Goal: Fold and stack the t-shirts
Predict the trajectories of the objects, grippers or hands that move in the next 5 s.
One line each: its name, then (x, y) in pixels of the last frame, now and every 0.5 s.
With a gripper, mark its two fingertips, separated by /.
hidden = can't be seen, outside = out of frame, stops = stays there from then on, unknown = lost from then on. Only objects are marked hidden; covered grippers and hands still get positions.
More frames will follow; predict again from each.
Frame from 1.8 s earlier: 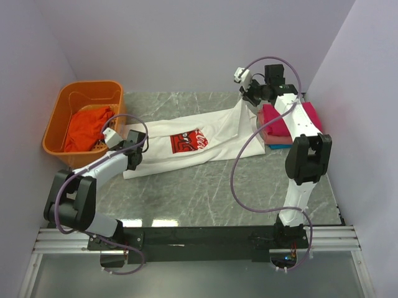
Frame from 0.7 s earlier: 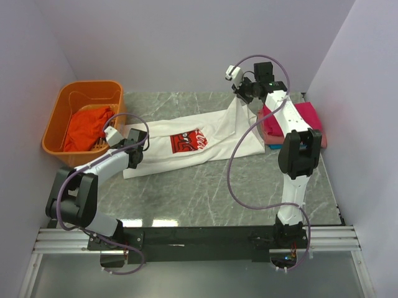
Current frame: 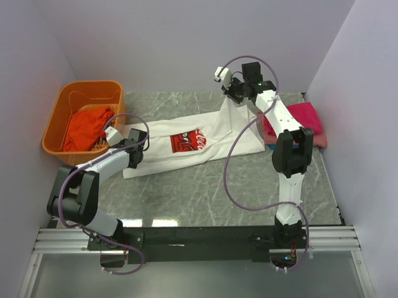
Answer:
robot's left gripper: (125, 157)/(125, 157) (125, 157)/(125, 157) (123, 158)/(128, 152) (127, 152)/(137, 143) (130, 150)/(142, 141) (114, 140)/(133, 133) (111, 155)/(131, 152) (109, 157)/(130, 154) stops
robot's right gripper: (227, 96)/(227, 96) (223, 97)/(223, 97) (224, 97)/(224, 97) (223, 97)/(223, 97) (219, 101)/(220, 98) (218, 104)/(225, 95) (222, 131)/(229, 129) (223, 132)/(230, 132) (225, 132)/(226, 132) (214, 114)/(215, 114) (194, 115)/(199, 115)

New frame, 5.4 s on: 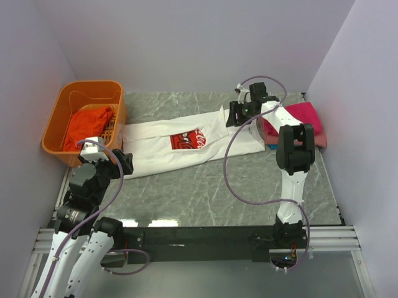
white t-shirt with red logo: (194, 140) (194, 140) (194, 140) (194, 140) (194, 140) (194, 140) (194, 140) (194, 140) (195, 144) (194, 165) (192, 172)
robot's left gripper: (110, 157)/(131, 154) (110, 157)/(131, 155) (110, 157)/(131, 155) (110, 157)/(131, 155) (110, 157)/(131, 154) (111, 157)/(132, 155) (96, 159)/(117, 154) (86, 162)/(107, 154) (87, 162)/(107, 154) (95, 158)/(115, 153) (143, 148)/(157, 145)
robot's right gripper: (226, 126)/(234, 125) (222, 133)/(229, 132) (223, 133)/(224, 133) (213, 117)/(213, 117) (189, 119)/(193, 120) (220, 119)/(224, 112) (179, 194)/(175, 180) (147, 177)/(146, 165) (154, 175)/(154, 175) (173, 212)/(173, 212) (201, 206)/(197, 189)

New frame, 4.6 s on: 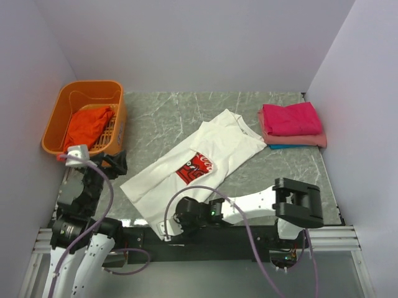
white t-shirt with red logo: (193, 170) (192, 173) (192, 173) (192, 173) (190, 172) (178, 164) (175, 162) (175, 162) (179, 160) (202, 150) (202, 150)
robot's left gripper: (104, 154)/(124, 151) (155, 145)/(167, 143) (190, 131)/(201, 130) (199, 130)/(206, 130) (197, 129)/(197, 129) (162, 123)/(162, 123) (144, 100)/(157, 94) (119, 139)/(138, 137) (116, 143)/(135, 141) (130, 144)/(147, 144) (145, 166)/(159, 160)
robot's right gripper: (180, 220)/(180, 220) (213, 181)/(215, 160) (240, 156)/(251, 141) (240, 157)/(250, 143) (241, 158)/(251, 145) (240, 154)/(252, 148) (210, 128)/(219, 130) (205, 129)/(213, 132) (215, 128)/(215, 128) (237, 116)/(239, 117) (237, 131)/(243, 128)

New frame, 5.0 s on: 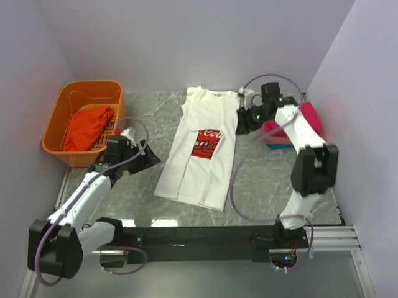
white t-shirt with red logo: (202, 150) (202, 150) (204, 153) (205, 163) stops
robot's left gripper: (147, 167)/(160, 161) (153, 187)/(164, 184) (167, 197)/(167, 197) (166, 212)/(178, 208) (158, 149)/(165, 143) (167, 130)/(171, 126) (171, 124)/(173, 122) (172, 122)/(172, 122) (178, 118)/(178, 118) (176, 120)/(182, 116) (169, 127)/(175, 122)
robot's right gripper: (235, 134)/(241, 130) (225, 170)/(229, 155) (232, 200)/(229, 183) (233, 204)/(229, 187) (233, 169)/(238, 156) (240, 152)/(248, 145) (240, 154)/(247, 146) (239, 154)/(246, 147) stops

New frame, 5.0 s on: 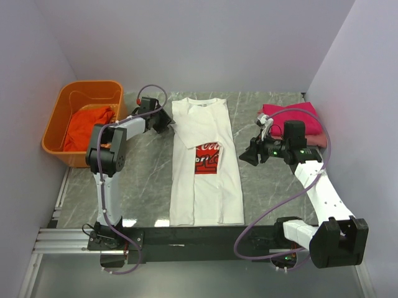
robot's left gripper: (169, 128)/(175, 122) (173, 125)/(175, 122) (174, 123)/(174, 123) (175, 117)/(175, 117) (183, 120)/(183, 120) (192, 118)/(194, 117) (184, 119)/(192, 118) (175, 117)/(175, 117) (187, 128)/(187, 128) (182, 119)/(182, 119) (186, 123)/(186, 123)

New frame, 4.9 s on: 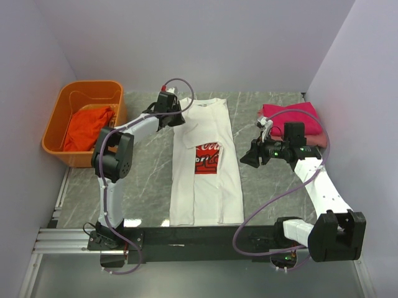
robot's left gripper: (185, 121)/(185, 121) (187, 130)/(187, 130) (179, 123)/(186, 123) (175, 144)/(187, 159) (186, 205)/(186, 221) (186, 215)/(184, 229) (185, 216)/(184, 227) (185, 220)/(184, 226) (184, 213)/(184, 218) (184, 216)/(184, 217) (185, 217)/(185, 217)
robot's right gripper: (240, 160)/(246, 153) (240, 160)/(246, 153) (240, 165)/(245, 157) (239, 210)/(233, 192) (236, 224)/(227, 207) (235, 220)/(227, 203) (236, 222)/(228, 204) (236, 221)/(228, 204) (236, 221)/(228, 204) (237, 225)/(229, 208) (236, 232)/(227, 217)

